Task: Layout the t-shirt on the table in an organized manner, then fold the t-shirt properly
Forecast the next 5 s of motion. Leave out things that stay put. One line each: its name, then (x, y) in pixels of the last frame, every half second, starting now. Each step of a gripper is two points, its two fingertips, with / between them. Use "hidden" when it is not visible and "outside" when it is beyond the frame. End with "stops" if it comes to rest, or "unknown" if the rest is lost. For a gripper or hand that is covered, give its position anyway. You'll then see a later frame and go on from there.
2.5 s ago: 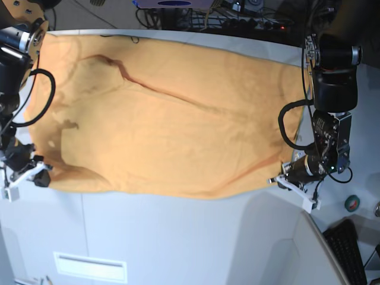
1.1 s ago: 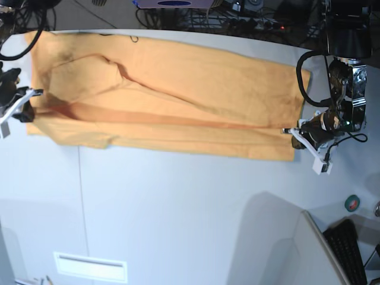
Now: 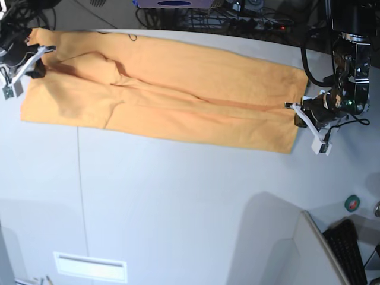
orange t-shirt: (160, 90) (160, 88) (159, 87) (159, 89) (161, 104) (166, 128) (166, 128) (166, 128) (166, 128) (168, 128) (177, 126)
robot's left gripper: (298, 122)/(298, 122) (299, 116)/(299, 116) (307, 120)/(291, 118) (278, 117)/(278, 117) (278, 130)/(278, 130) (286, 150)/(286, 150) (340, 150)/(333, 153) (325, 140)/(305, 151) (309, 142)/(288, 151) (296, 141)/(291, 143) (315, 139)/(314, 139)
robot's right gripper: (40, 80)/(40, 80) (41, 76)/(40, 76) (46, 71)/(36, 72) (46, 84)/(46, 84) (50, 113)/(50, 113) (52, 141)/(52, 141) (43, 156)/(43, 156) (46, 151)/(46, 151) (53, 150)/(53, 150) stops

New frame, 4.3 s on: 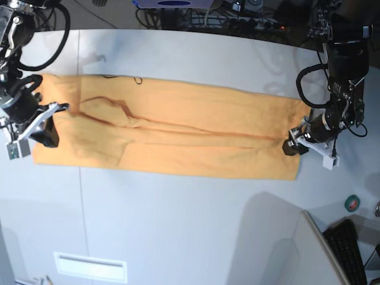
orange t-shirt: (166, 128) (171, 128) (186, 125) (173, 125) (158, 125) stops
robot's left gripper: (300, 143)/(286, 149) (300, 140)/(299, 141) (314, 134)/(312, 134) (268, 145)/(266, 144) (212, 142)/(209, 141) (203, 138)/(200, 137) (202, 136)/(200, 135) (202, 136)/(200, 135) (175, 128)/(156, 118) (255, 133)/(255, 133) (294, 123)/(294, 123)
robot's right gripper: (53, 150)/(53, 150) (53, 149)/(53, 149) (53, 146)/(53, 146) (53, 146)/(53, 146) (53, 146)/(53, 146) (53, 147)/(53, 147) (53, 147)/(53, 147) (53, 147)/(53, 147) (53, 147)/(53, 147) (33, 141)/(25, 137) (44, 139)/(37, 129)

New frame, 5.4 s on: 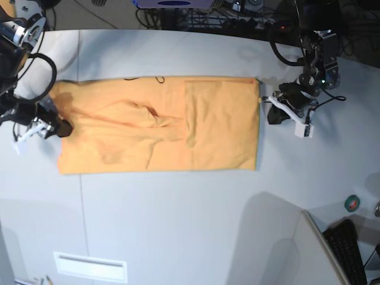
orange t-shirt: (158, 125) (155, 125) (149, 126) (144, 130) (148, 132) (161, 131) (167, 132) (161, 131) stops
robot's left gripper: (271, 120)/(271, 120) (252, 136)/(252, 136) (245, 141)/(245, 141) (222, 137)/(222, 137) (214, 140)/(214, 140) (214, 140)/(214, 140) (214, 140)/(214, 140) (205, 137)/(205, 137) (205, 140)/(205, 140) (233, 147)/(232, 147) (286, 121)/(286, 121)
robot's right gripper: (66, 135)/(57, 127) (82, 136)/(72, 129) (78, 130)/(76, 130) (78, 144)/(76, 143) (106, 155)/(104, 155) (147, 154)/(144, 155) (163, 159)/(160, 160) (165, 158)/(163, 158) (174, 155)/(171, 155) (183, 149)/(169, 150) (214, 147)/(199, 150)

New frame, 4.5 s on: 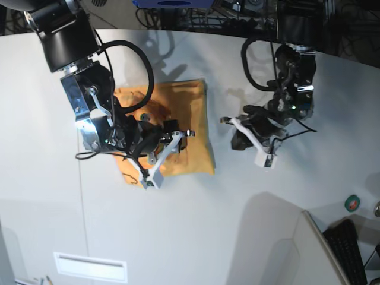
robot's left gripper: (233, 147)/(232, 147) (286, 121)/(286, 121) (315, 105)/(315, 105) (323, 98)/(323, 98) (323, 97)/(322, 97) (322, 96)/(322, 96) (323, 97)/(323, 97) (322, 98)/(322, 98) (317, 98)/(317, 98) (318, 97)/(318, 97) (318, 103)/(318, 103)
robot's right gripper: (183, 149)/(169, 150) (214, 147)/(199, 150) (221, 154)/(220, 154) (188, 131)/(188, 131) (173, 130)/(173, 130) (184, 141)/(184, 141) (206, 191)/(206, 191) (200, 132)/(200, 132) (213, 98)/(213, 98) (219, 119)/(219, 119) (220, 109)/(220, 109)

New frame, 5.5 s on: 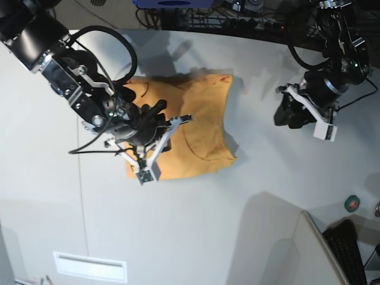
orange t-shirt: (175, 127) (175, 127) (175, 126) (180, 91) (177, 98) (174, 104) (171, 109) (172, 108) stops
robot's left gripper: (289, 123)/(276, 120) (233, 132)/(205, 127) (209, 121)/(206, 120) (211, 117)/(211, 114) (178, 134)/(179, 130) (178, 153)/(181, 131) (186, 186)/(184, 182) (203, 94)/(203, 94) (213, 77)/(213, 77) (211, 78)/(211, 78) (201, 75)/(201, 75)
robot's right gripper: (168, 152)/(168, 152) (117, 155)/(117, 155) (78, 159)/(78, 159) (72, 151)/(72, 151) (73, 136)/(73, 136) (74, 134)/(74, 134) (89, 122)/(89, 122) (150, 87)/(150, 87) (153, 69)/(153, 69) (144, 72)/(144, 72) (157, 89)/(157, 89)

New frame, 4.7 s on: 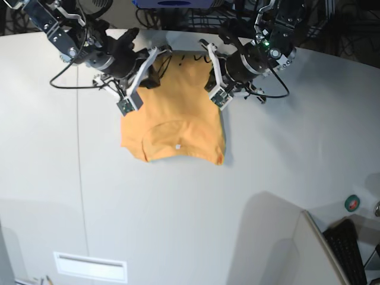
orange t-shirt: (173, 106) (173, 105) (173, 105) (172, 105) (172, 105) (168, 105) (167, 105) (167, 105) (168, 104) (166, 106) (164, 108)
robot's left gripper: (208, 86)/(208, 86) (209, 73)/(209, 73) (207, 106)/(207, 106) (207, 99)/(207, 99) (214, 98)/(214, 98) (210, 100)/(210, 100) (210, 100)/(210, 100) (209, 100)/(209, 100) (211, 104)/(211, 104) (210, 102)/(210, 102) (226, 119)/(226, 119)
robot's right gripper: (157, 88)/(157, 88) (152, 87)/(152, 87) (147, 119)/(147, 119) (130, 159)/(130, 159) (124, 179)/(117, 178) (131, 162)/(122, 161) (123, 163)/(123, 163) (109, 163)/(109, 163) (129, 167)/(129, 167) (124, 156)/(124, 156) (94, 160)/(94, 160)

